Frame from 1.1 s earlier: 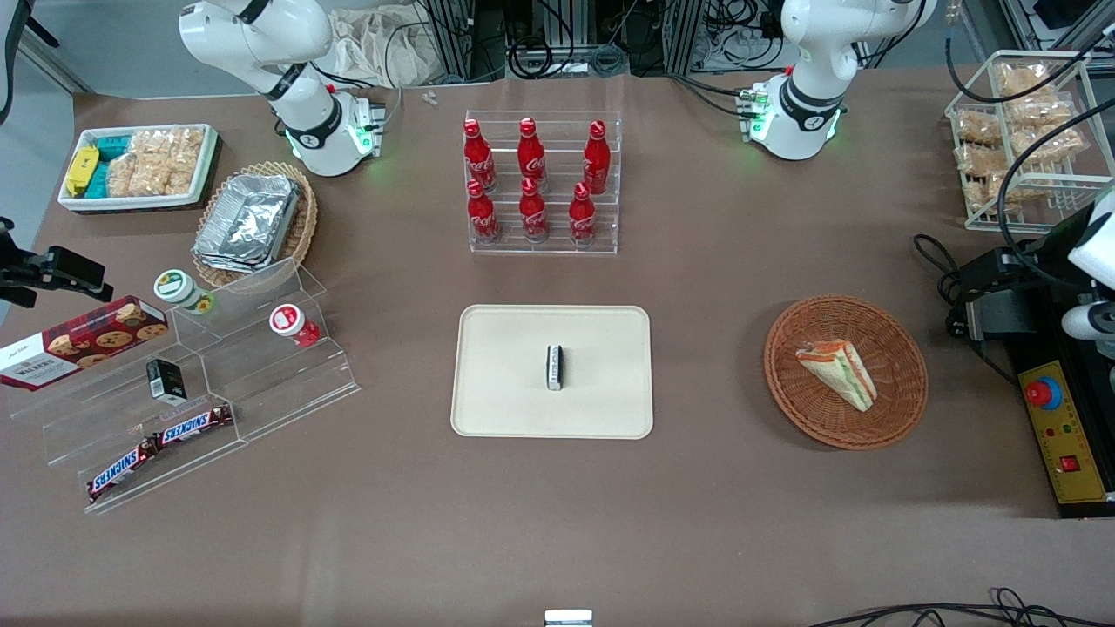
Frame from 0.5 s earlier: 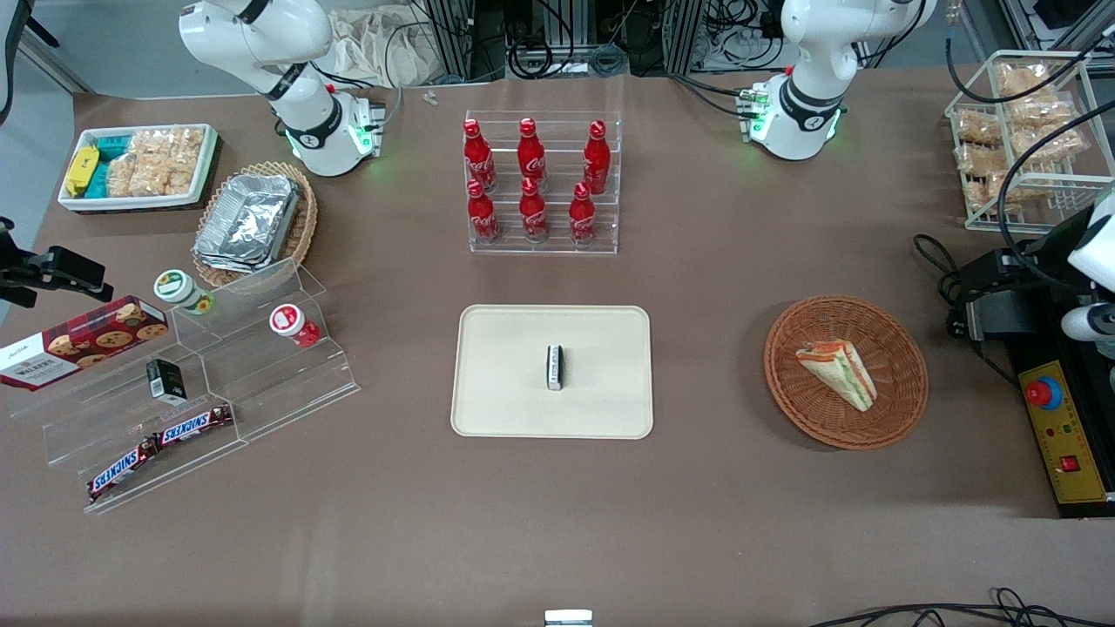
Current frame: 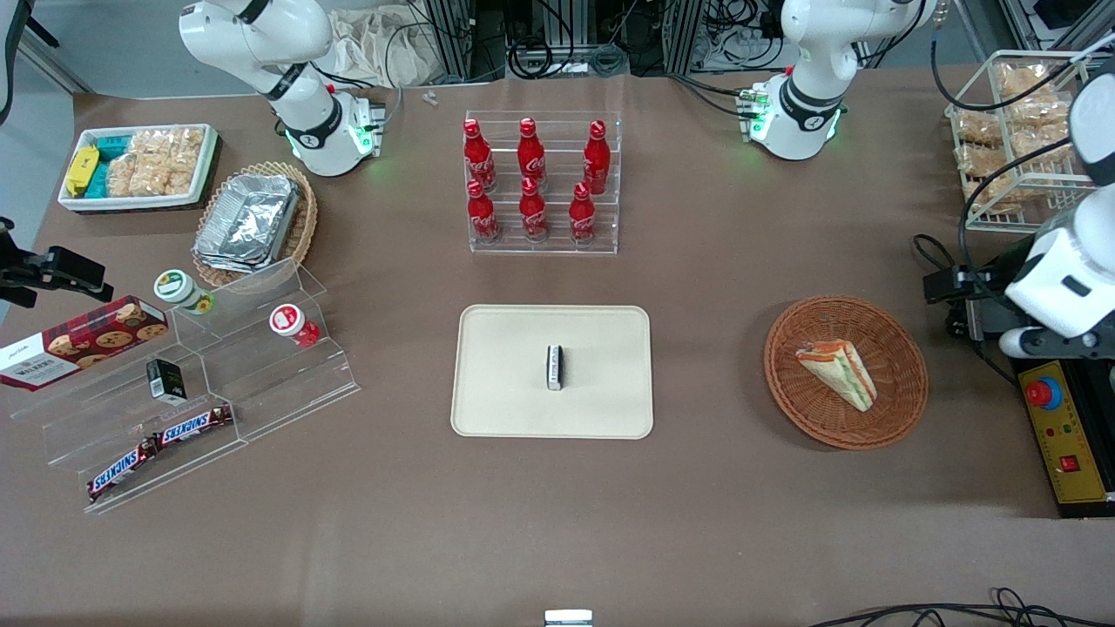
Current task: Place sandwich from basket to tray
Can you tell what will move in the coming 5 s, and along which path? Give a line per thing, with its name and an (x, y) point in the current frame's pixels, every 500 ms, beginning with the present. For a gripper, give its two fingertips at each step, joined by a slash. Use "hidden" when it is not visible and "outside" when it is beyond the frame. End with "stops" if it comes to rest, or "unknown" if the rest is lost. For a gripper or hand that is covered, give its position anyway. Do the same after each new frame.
wrapped triangular sandwich: (840, 371) (840, 371) (840, 371) (840, 371) (840, 370) (840, 369) (853, 357) (871, 329) (883, 313) hidden hidden
gripper: (929, 311)/(1000, 310) (888, 333)/(949, 322) (851, 353)/(895, 324) (834, 371)/(869, 338) (834, 384)/(867, 351) (837, 381)/(853, 363) (855, 365)/(863, 356) (872, 332)/(880, 325) (864, 309)/(874, 304) (781, 300)/(791, 297) (678, 328)/(688, 326)

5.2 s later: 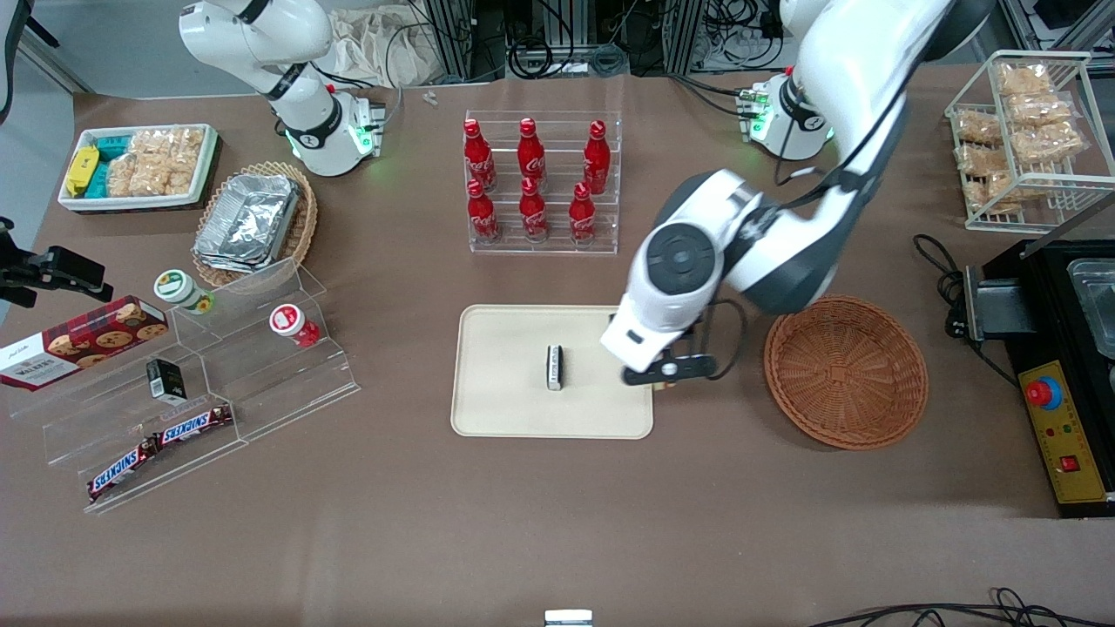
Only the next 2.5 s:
gripper: (647, 338)/(656, 337) (610, 357)/(618, 356) (608, 358)/(617, 358) (599, 358)/(636, 356) (646, 364)/(701, 357) (759, 341)/(826, 339)

